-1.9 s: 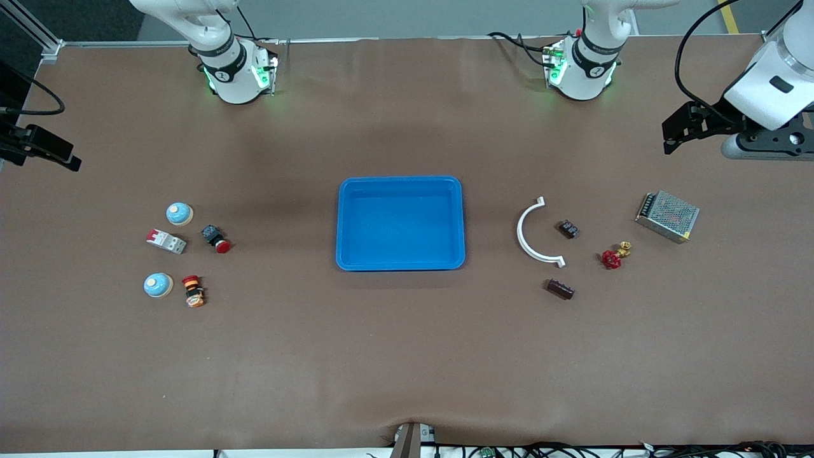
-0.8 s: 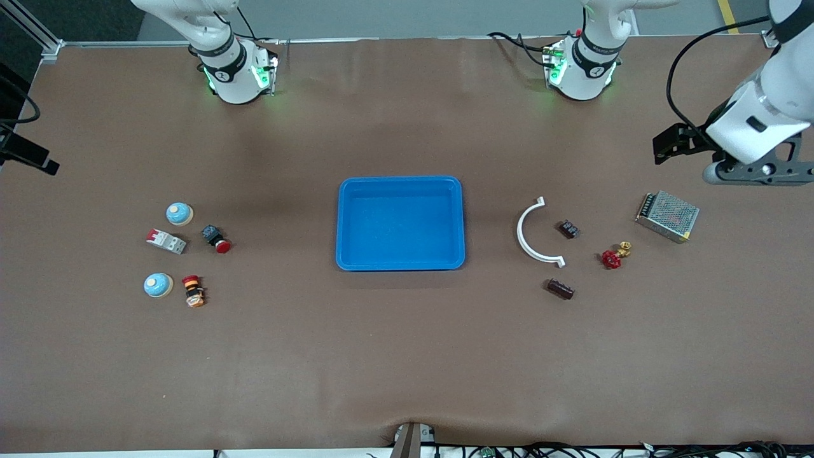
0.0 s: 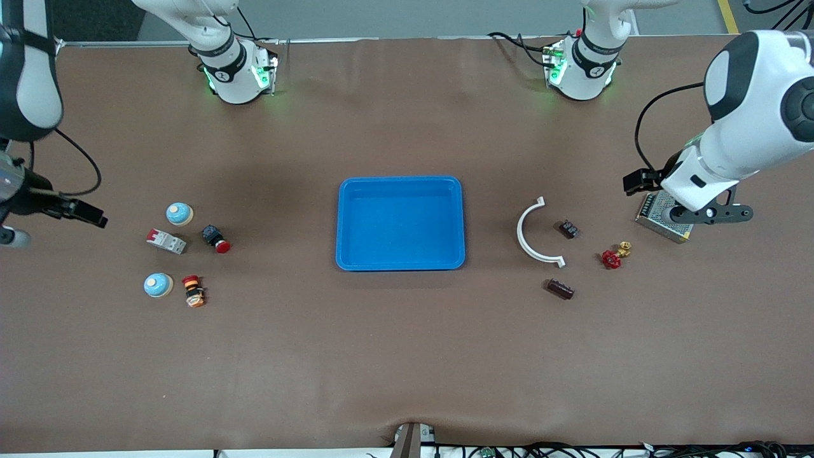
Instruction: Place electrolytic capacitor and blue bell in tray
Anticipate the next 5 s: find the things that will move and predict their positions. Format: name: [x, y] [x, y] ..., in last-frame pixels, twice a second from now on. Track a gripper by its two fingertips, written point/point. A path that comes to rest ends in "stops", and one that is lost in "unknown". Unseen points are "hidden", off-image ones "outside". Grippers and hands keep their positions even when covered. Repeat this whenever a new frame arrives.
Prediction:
blue bell: [158, 285] [158, 285] [158, 285] [158, 285] [158, 285] [158, 285] [158, 285] [160, 282] [188, 270] [249, 248] [310, 225]
small black electrolytic capacitor: [568, 229] [568, 229] [568, 229] [568, 229] [569, 229] [570, 229] [566, 229] [536, 227] [492, 223] [470, 220] [449, 217]
robot's left gripper: [629, 192]/[674, 191] [613, 204]/[653, 199] [598, 219]/[633, 209] [576, 229]/[606, 215] [565, 232]/[590, 219] [566, 230]/[579, 224] [567, 233]/[577, 228] [534, 234]/[544, 228] [473, 222]/[483, 214] [439, 213]/[447, 204] [438, 210]/[445, 201]
robot's right gripper: [63, 217]/[104, 225] [109, 271]/[143, 278] [126, 288]/[159, 294] [129, 287]/[162, 292] [129, 283]/[161, 287] [135, 284]/[168, 287] [146, 285]/[168, 287] [149, 284]/[172, 284] [166, 274]/[191, 275] [252, 249]/[274, 257] [322, 218]/[342, 228]

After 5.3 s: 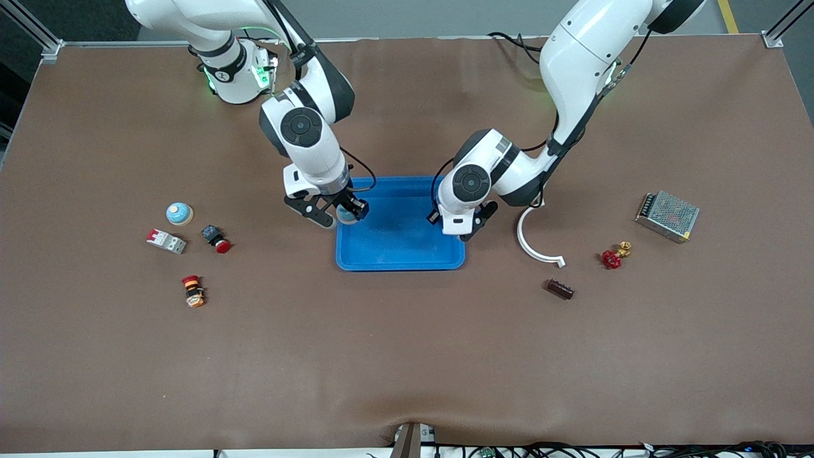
blue bell: [348, 211] [352, 205] [362, 203] [369, 204] stops
dark brown electrolytic capacitor: [560, 289] [560, 289] [560, 289] hidden [560, 289] [559, 289] [556, 289] [554, 290] [540, 286] [493, 269] [461, 247]
robot's left gripper: [435, 214]/[448, 200] [445, 236]/[467, 212] [492, 262]/[515, 237] [537, 276]/[562, 251] [555, 291]/[577, 266] [548, 298]/[566, 276] [549, 295]/[560, 283] [557, 295]/[563, 287] [539, 294]/[545, 286] [484, 273]/[490, 265] [449, 251]/[452, 241]
robot's right gripper: [339, 205]/[358, 216] [340, 198]/[359, 208] [350, 196]/[369, 205] [357, 198]/[376, 207] [359, 197]/[378, 206] [362, 198]/[380, 208] [359, 198]/[382, 211] [331, 201]/[362, 215] [267, 217]/[301, 231] [201, 218]/[236, 230] [146, 206]/[181, 215]

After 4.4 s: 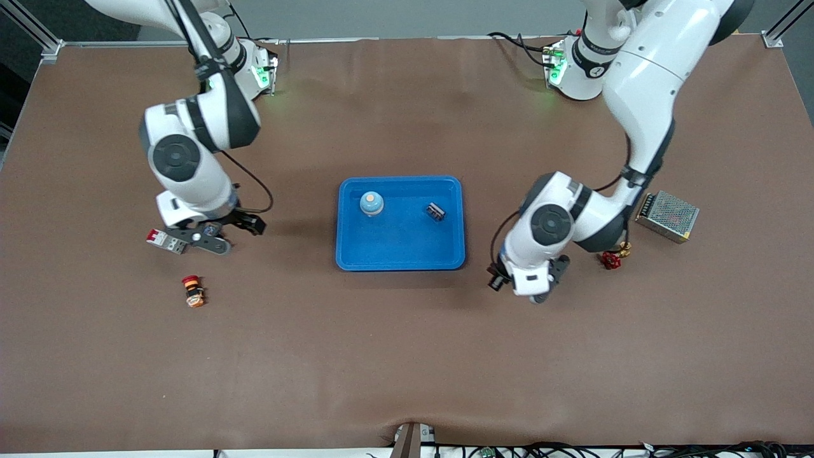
blue bell: hidden hidden [179, 214] [179, 214] [179, 214] [179, 214] [179, 214] [179, 214] [181, 212] [185, 206] [218, 209]
dark brown electrolytic capacitor: [501, 274] [468, 252] [440, 234] stops
robot's left gripper: [497, 279]/[503, 271] [457, 257]/[461, 247] [439, 239]/[442, 229] [438, 236]/[441, 226] [437, 244]/[442, 223] [448, 271]/[457, 238] [493, 290]/[510, 257] [568, 282]/[599, 253] [641, 250]/[685, 231] [661, 214]/[712, 200] [684, 185]/[741, 179]
robot's right gripper: [218, 218]/[254, 231] [157, 209]/[192, 218] [132, 199]/[164, 207] [147, 204]/[177, 211] [156, 204]/[186, 211] [161, 204]/[190, 211] [163, 205]/[192, 211] [169, 207]/[188, 212] [171, 206]/[190, 210] [172, 198]/[192, 202] [205, 202]/[224, 207]

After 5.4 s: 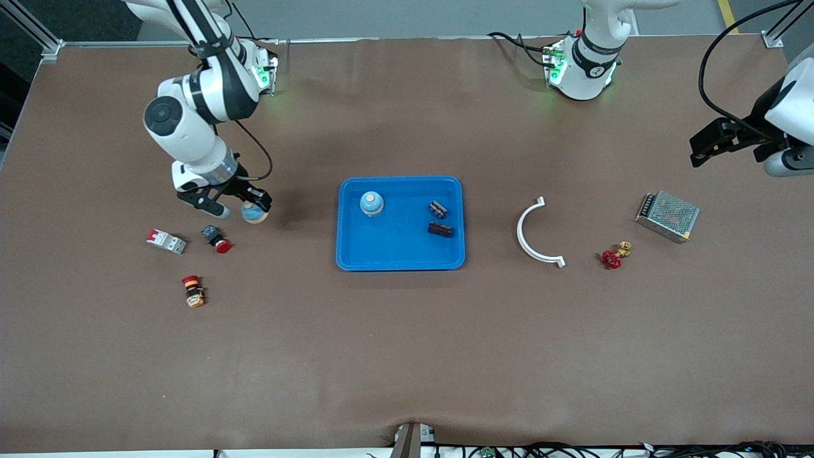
blue bell: [254, 211] [302, 218] [340, 225] [358, 233] [368, 234] stops
robot's left gripper: [695, 162]/[753, 157] [689, 161]/[747, 157] [688, 161]/[744, 156] [680, 162]/[737, 158] [682, 162]/[738, 158] [684, 161]/[741, 157] [684, 161]/[741, 157] [690, 155]/[748, 151] stops
robot's right gripper: [249, 201]/[267, 209] [297, 206]/[314, 217] [336, 211]/[352, 225] [354, 219]/[369, 233] [366, 220]/[381, 234] [370, 218]/[385, 232] [372, 220]/[386, 234] [361, 221]/[384, 243] [328, 233]/[359, 249] [231, 266]/[270, 271] [129, 271]/[173, 266]

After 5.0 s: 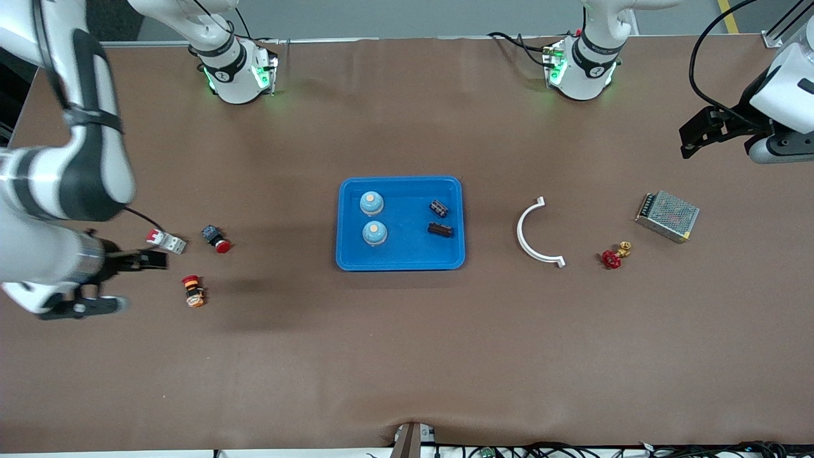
robot's left gripper: [686, 154]/[744, 150] [687, 157]/[745, 154] [689, 160]/[748, 156] [688, 160]/[746, 156] [688, 161]/[747, 157] [688, 164]/[746, 160] [698, 166]/[755, 160] [708, 167]/[765, 160] [697, 172]/[752, 167] [690, 170]/[744, 166] [690, 170]/[744, 165]
robot's right gripper: [121, 269]/[166, 265] [10, 242]/[63, 241] outside/[29, 195] outside/[26, 169] outside/[34, 171] outside/[40, 174] outside/[43, 172] outside/[46, 173] outside/[53, 172] [12, 169]/[64, 176] [32, 181]/[82, 188]

